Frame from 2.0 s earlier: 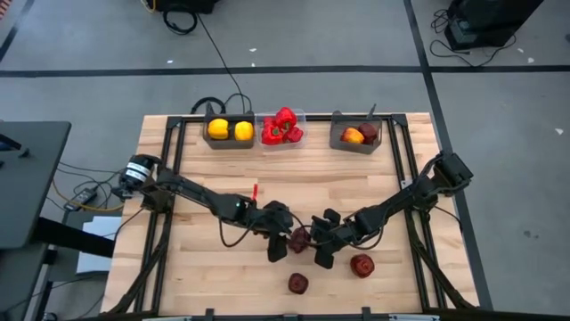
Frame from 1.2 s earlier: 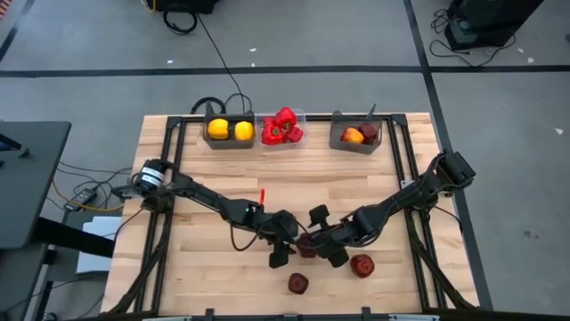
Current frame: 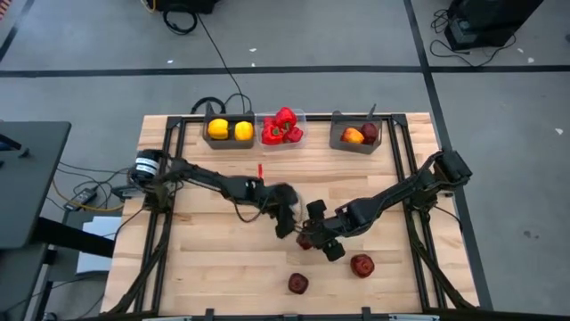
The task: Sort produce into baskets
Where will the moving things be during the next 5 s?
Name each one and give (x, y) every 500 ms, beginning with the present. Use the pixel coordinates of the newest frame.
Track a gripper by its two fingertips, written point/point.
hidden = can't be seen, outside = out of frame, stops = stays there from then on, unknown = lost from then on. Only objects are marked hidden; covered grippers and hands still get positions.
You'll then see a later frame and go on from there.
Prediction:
dark red apple: (306, 239) (332, 156) (344, 127) (343, 123) stops
red apple: (362, 265) (362, 265) (362, 265) (362, 265) (362, 265) (362, 265) (362, 265) (362, 265) hidden hidden (352, 124)
robot's left gripper: (295, 215)/(297, 223) (291, 173)/(296, 180) (290, 166)/(295, 176) (286, 169)/(291, 182) (292, 190)/(293, 205) (298, 195)/(301, 209) (301, 210)/(305, 224) (304, 214)/(309, 225) (306, 209)/(310, 218) (293, 177)/(298, 188) (286, 164)/(291, 177)
robot's right gripper: (315, 243)/(308, 225) (327, 173)/(334, 156) (344, 133)/(359, 122) (347, 139)/(364, 129) (348, 174)/(364, 163) (348, 215)/(364, 202) (353, 258)/(365, 240) (356, 272)/(368, 252) (355, 267)/(362, 253) (342, 219)/(352, 208) (350, 134)/(365, 130)

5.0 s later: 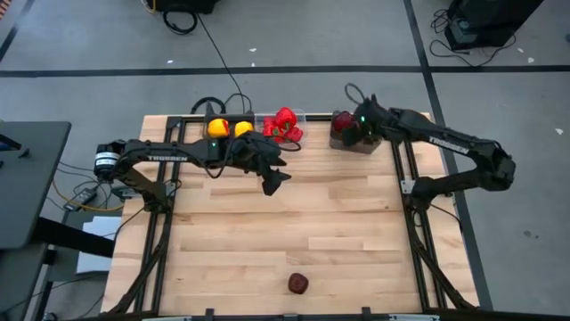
dark red apple: (298, 284) (298, 284) (298, 284) (298, 284) (298, 284) (298, 284) (298, 284) (298, 284) (298, 284) (298, 281) (301, 267)
robot's left gripper: (286, 164)/(291, 177) (286, 165)/(289, 178) (290, 174)/(288, 188) (288, 193)/(289, 206) (294, 205)/(295, 218) (291, 204)/(295, 217) (289, 223)/(291, 237) (291, 221)/(294, 235) (292, 220)/(296, 231) (298, 211)/(302, 220) (292, 199)/(298, 207)
robot's right gripper: (350, 134)/(365, 130) (354, 125)/(371, 121) (337, 133)/(353, 130) (316, 194)/(326, 182) (296, 252)/(299, 233) (298, 285)/(296, 262) (301, 294)/(293, 268) (303, 295)/(296, 269) (303, 296)/(295, 273) (301, 290)/(295, 274) (303, 274)/(300, 261)

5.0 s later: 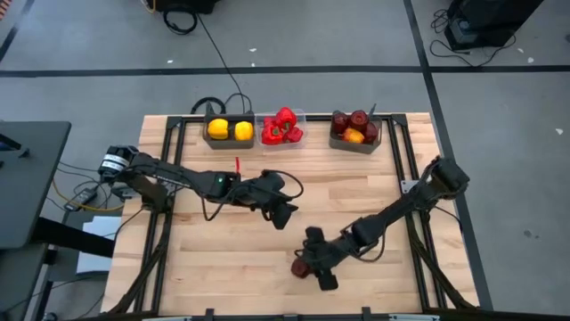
dark red apple: (301, 267) (317, 189) (346, 128) (362, 133) (370, 136) stops
robot's left gripper: (292, 199)/(298, 207) (294, 168)/(299, 177) (292, 134)/(297, 143) (286, 115)/(291, 123) (261, 118)/(264, 126) (252, 132)/(253, 135) (242, 162)/(242, 162) (246, 183)/(246, 183) (229, 187)/(229, 187) (224, 186)/(224, 186) (218, 183)/(218, 183)
robot's right gripper: (303, 274)/(300, 261) (317, 196)/(319, 183) (359, 137)/(369, 130) (363, 127)/(378, 121) (344, 131)/(357, 126) (320, 152)/(320, 150) (324, 196)/(324, 195) (311, 206)/(311, 206) (336, 196)/(336, 196) (353, 186)/(353, 186) (358, 179)/(358, 179)

